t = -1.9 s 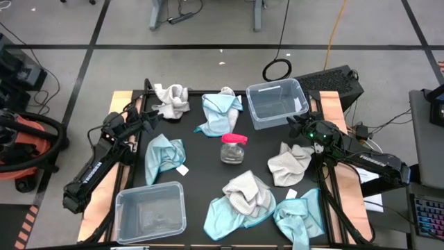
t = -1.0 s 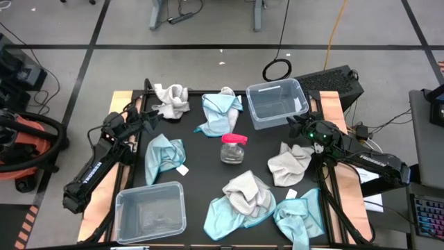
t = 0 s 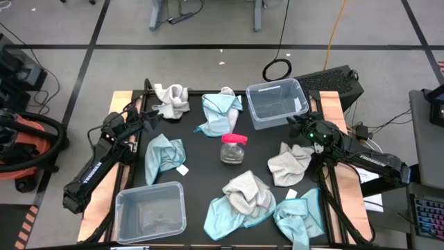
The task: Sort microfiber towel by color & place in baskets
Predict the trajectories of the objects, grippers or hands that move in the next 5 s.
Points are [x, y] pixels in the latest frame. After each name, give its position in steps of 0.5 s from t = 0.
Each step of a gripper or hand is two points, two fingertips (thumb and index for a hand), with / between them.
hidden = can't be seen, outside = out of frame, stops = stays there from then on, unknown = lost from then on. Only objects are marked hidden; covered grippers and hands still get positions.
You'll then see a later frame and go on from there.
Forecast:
robot's right gripper: [287, 117]/[293, 116] [284, 114]/[287, 114] [289, 104]/[287, 102] [285, 113]/[283, 106] [286, 131]/[280, 123] [282, 146]/[276, 137] [285, 162]/[277, 152] [277, 170]/[270, 161] [271, 167]/[269, 158] [275, 160]/[278, 152] [282, 159]/[287, 152]

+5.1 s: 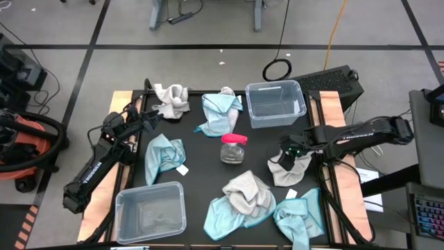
white microfiber towel: [290, 165] [289, 167] [286, 169] [280, 166] [266, 157] [262, 130] [263, 97] [271, 73] [276, 78] [278, 88] [279, 97]
robot's right gripper: [282, 159]/[287, 152] [283, 166]/[289, 159] [279, 169]/[283, 165] [273, 167]/[274, 167] [261, 155]/[261, 155] [260, 118]/[260, 118] [271, 79]/[271, 79] [280, 55]/[280, 55] [279, 65]/[279, 65] [276, 79]/[277, 79] [276, 85]/[276, 85]

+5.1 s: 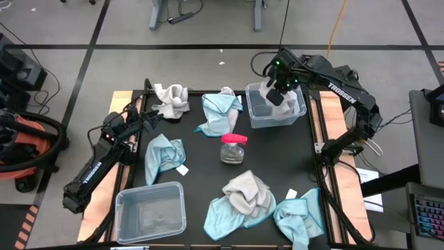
white microfiber towel: [279, 99] [280, 103] [278, 106] [271, 111] stops
clear plastic basket: [151, 212] [151, 212] [151, 212] [151, 212] [151, 212] [151, 212] [151, 212] [151, 208] [152, 201] stops
black-gloved hand: outside outside outside outside outside outside outside [133, 240]/[125, 236] [143, 234]/[130, 229] [147, 238]/[134, 232] [151, 239]/[139, 233]
robot's left gripper: [160, 111]/[164, 115] [160, 111]/[164, 115] [160, 111]/[164, 114] [158, 106]/[161, 109] [157, 105]/[160, 108] [157, 104]/[161, 108] [157, 94]/[164, 98] [164, 92]/[173, 97] [168, 98]/[176, 102] [167, 101]/[176, 105] [171, 104]/[180, 108]
robot's right gripper: [276, 88]/[276, 88] [276, 96]/[276, 95] [275, 97]/[277, 94] [273, 98]/[279, 90] [276, 93]/[282, 86] [275, 100]/[279, 91] [272, 105]/[275, 97] [272, 105]/[275, 97] [272, 106]/[275, 97] [272, 106]/[275, 97] [272, 110]/[274, 101]

